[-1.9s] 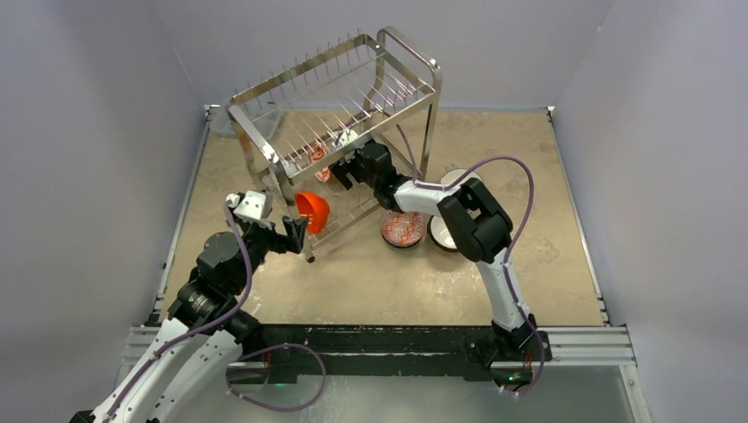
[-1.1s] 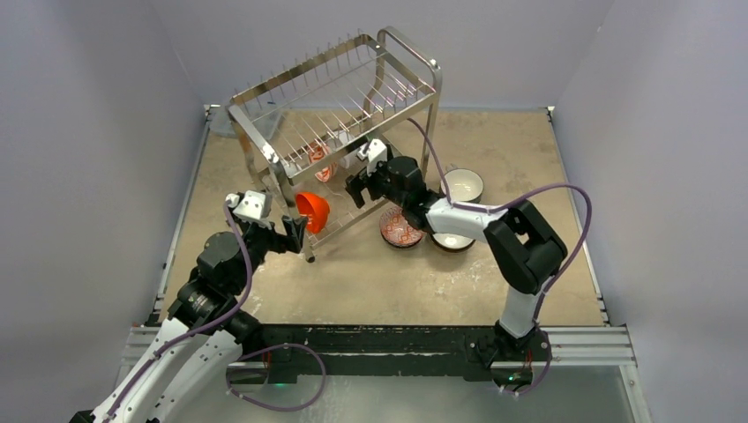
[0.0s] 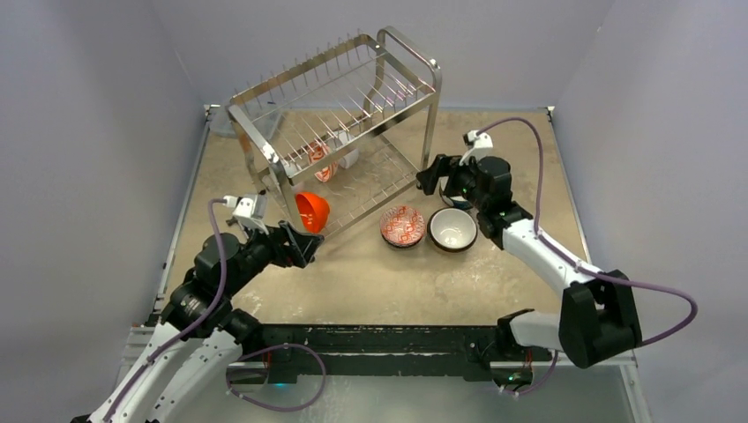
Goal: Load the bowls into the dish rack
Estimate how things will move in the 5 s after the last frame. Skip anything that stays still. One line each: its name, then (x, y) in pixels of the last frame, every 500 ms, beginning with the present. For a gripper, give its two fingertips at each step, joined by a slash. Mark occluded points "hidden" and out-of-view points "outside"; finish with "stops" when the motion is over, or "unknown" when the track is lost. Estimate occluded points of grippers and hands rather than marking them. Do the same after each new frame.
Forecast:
metal dish rack: (338, 139) (338, 138) (354, 138) (372, 137) (377, 141) (379, 143) (373, 140) (354, 128) stops
red and blue patterned bowl: (402, 226) (402, 226) (402, 226) (404, 230) (407, 237) stops
orange bowl: (312, 211) (313, 210) (317, 200) (326, 193) (331, 197) (332, 199) (327, 196) (314, 185) stops
white bowl with red pattern: (323, 162) (323, 162) (341, 154) (360, 152) (363, 155) (366, 157) (362, 155) (347, 147) stops
small white bowl: (346, 150) (346, 150) (367, 147) (385, 147) (389, 153) (392, 155) (388, 152) (373, 144) stops
small white bowl: (291, 178) (291, 178) (304, 163) (320, 154) (324, 160) (326, 161) (322, 158) (309, 148) stops
robot's left gripper: (296, 229)/(322, 235) (291, 233)/(317, 226) (289, 224)/(306, 219) (288, 213)/(307, 208) (302, 221)/(322, 217) (295, 226)/(324, 222) (309, 228)/(330, 233) (329, 225)/(346, 235) (345, 239)/(363, 244) (379, 229)/(395, 233) (389, 231)/(390, 231)
robot's right gripper: (417, 174)/(445, 171) (414, 130)/(421, 127) (429, 147)/(434, 144) (440, 161)/(446, 158) (437, 170)/(453, 165) (439, 182)/(465, 178) (444, 178)/(453, 177) (418, 160)/(430, 156) (431, 179)/(459, 175) (438, 216)/(465, 218) (438, 219)/(465, 221)

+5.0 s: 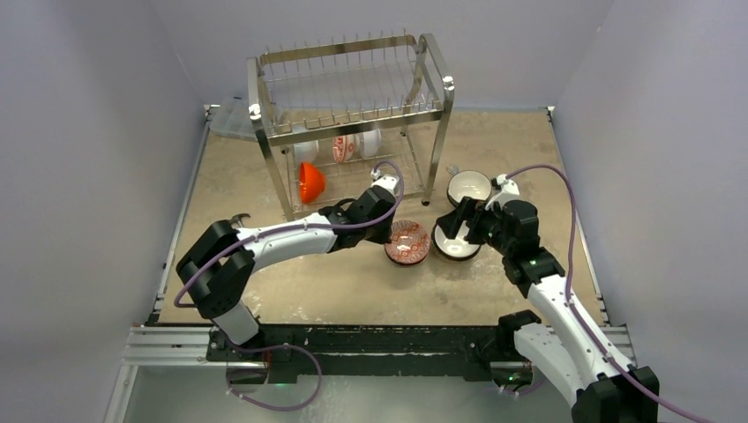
red and blue patterned bowl: (407, 242) (396, 230) (384, 229) (386, 228) (387, 227) (385, 232) (413, 218) (444, 189) (454, 158) (453, 131) (412, 128)
robot's left gripper: (388, 231)/(390, 231) (378, 220)/(379, 221) (367, 221)/(368, 221) (371, 217)/(373, 217) (374, 215)/(375, 215) (368, 213)/(378, 217) (349, 205)/(369, 210) (328, 205)/(358, 211) (310, 208)/(343, 216) (301, 215)/(335, 226) (294, 215)/(330, 227)
robot's right gripper: (438, 219)/(465, 221) (427, 222)/(449, 222) (416, 227)/(426, 227) (395, 239)/(399, 238) (396, 233)/(396, 234) (395, 237)/(395, 238) (418, 224)/(426, 229) (447, 195)/(464, 200) (464, 164)/(485, 170) (446, 135)/(463, 137) (413, 131)/(427, 129)

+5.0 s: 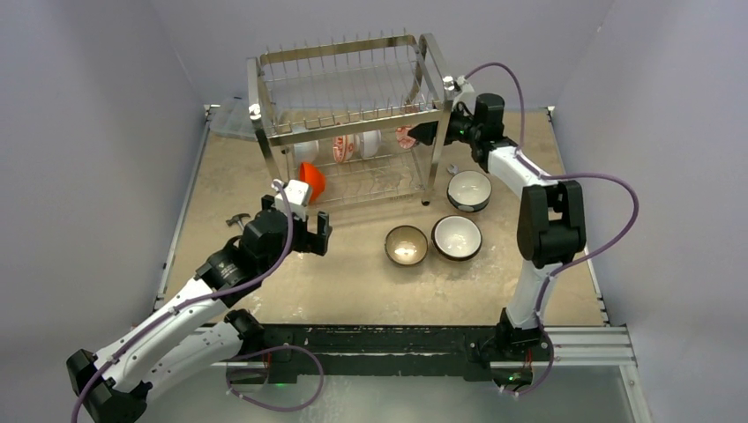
metal dish rack: (349, 125) (349, 125) (349, 125) (348, 125) (334, 123) (329, 122) (315, 122) stops
red and blue patterned bowl: (409, 127) (403, 137) (399, 136) (399, 135) (391, 137) (386, 137) (378, 138) stops
orange bowl: (311, 182) (311, 182) (311, 182) (310, 182) (300, 178) (297, 177) (286, 172) stops
white bowl with red pattern: (344, 145) (344, 145) (344, 145) (343, 145) (335, 143) (332, 141) (326, 140) stops
small white bowl: (369, 141) (369, 141) (369, 141) (368, 141) (361, 141) (358, 140) (351, 139) stops
small white bowl: (305, 146) (305, 146) (305, 146) (304, 146) (295, 143) (292, 141) (286, 138) stops
robot's right gripper: (410, 132)/(424, 130) (402, 140)/(416, 137) (390, 138)/(407, 133) (394, 137)/(412, 130) (382, 143)/(401, 133) (379, 141)/(398, 133) (371, 142)/(390, 133) (370, 143)/(389, 134) (370, 159)/(395, 148) (370, 157)/(397, 148) (406, 167)/(431, 165)

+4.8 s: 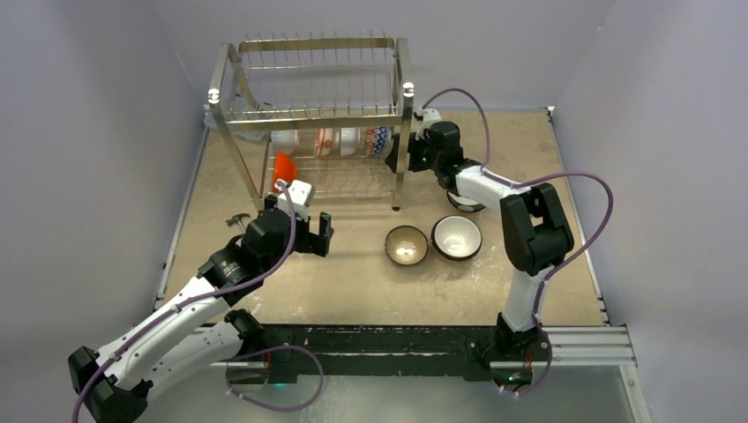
robot's left gripper: (296, 216)/(332, 229) (299, 219)/(334, 227) (351, 249)/(380, 250) (381, 256)/(401, 254) (393, 257)/(395, 257) (391, 264)/(393, 264) (388, 243)/(390, 242) stops
robot's right gripper: (388, 160)/(414, 154) (424, 163)/(451, 162) (427, 206)/(452, 203) (423, 217)/(443, 216) (421, 223)/(440, 223) (416, 226)/(432, 228) (415, 231)/(428, 232) (405, 243)/(415, 241) (402, 241)/(409, 240) (400, 240)/(407, 239) (392, 245)/(400, 245)

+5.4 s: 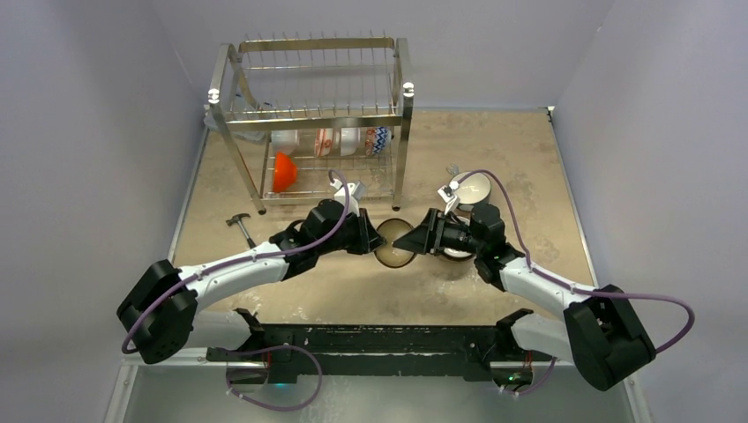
robot's left gripper: (384, 240)/(386, 240) (363, 220)/(389, 220) (294, 209)/(325, 200) (222, 201)/(256, 185) (228, 169)/(255, 163) (254, 166)/(259, 165) (240, 182)/(260, 177) (245, 170)/(258, 166) (240, 160)/(246, 159) (227, 159)/(250, 153) (245, 159)/(252, 158)

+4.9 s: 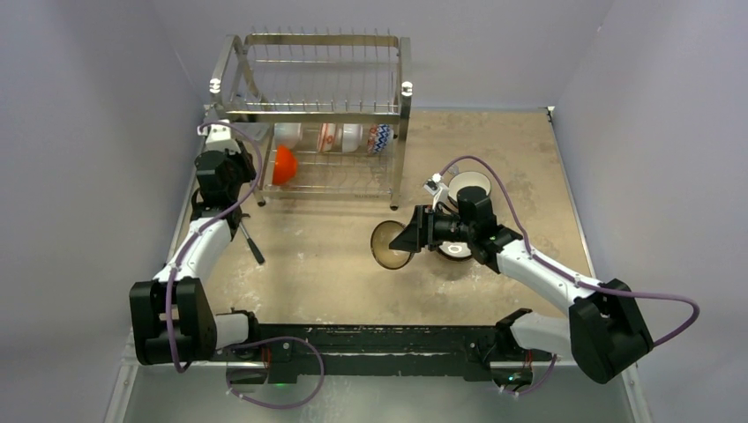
metal dish rack: (312, 118) (324, 125) (342, 131) (356, 136) stops
red and blue patterned bowl: (379, 137) (382, 140) (390, 139) stops
brown bowl: (392, 244) (390, 238) (389, 237) (384, 230) (380, 220) (369, 212) (359, 202) (356, 193) (350, 190) (346, 190) (343, 192)
orange bowl: (284, 166) (291, 179) (307, 189) (321, 199) stops
white bowl with red pattern: (327, 136) (330, 144) (338, 149) (343, 153) stops
small white bowl: (352, 136) (355, 141) (364, 144) stops
small white bowl: (288, 132) (289, 144) (299, 154) (308, 162) stops
robot's left gripper: (243, 156)/(251, 155) (254, 173)/(261, 172) (284, 188)/(292, 188) (303, 204)/(310, 205) (290, 208)/(308, 207) (272, 205)/(297, 208) (269, 208)/(301, 213) stops
robot's right gripper: (390, 244)/(400, 242) (389, 238)/(399, 235) (389, 238)/(400, 234) (383, 232)/(395, 226) (378, 219)/(393, 213) (364, 211)/(381, 204) (354, 204)/(373, 197) (352, 195)/(373, 189) (347, 195)/(367, 188) (340, 195)/(360, 187) (341, 197)/(371, 187)

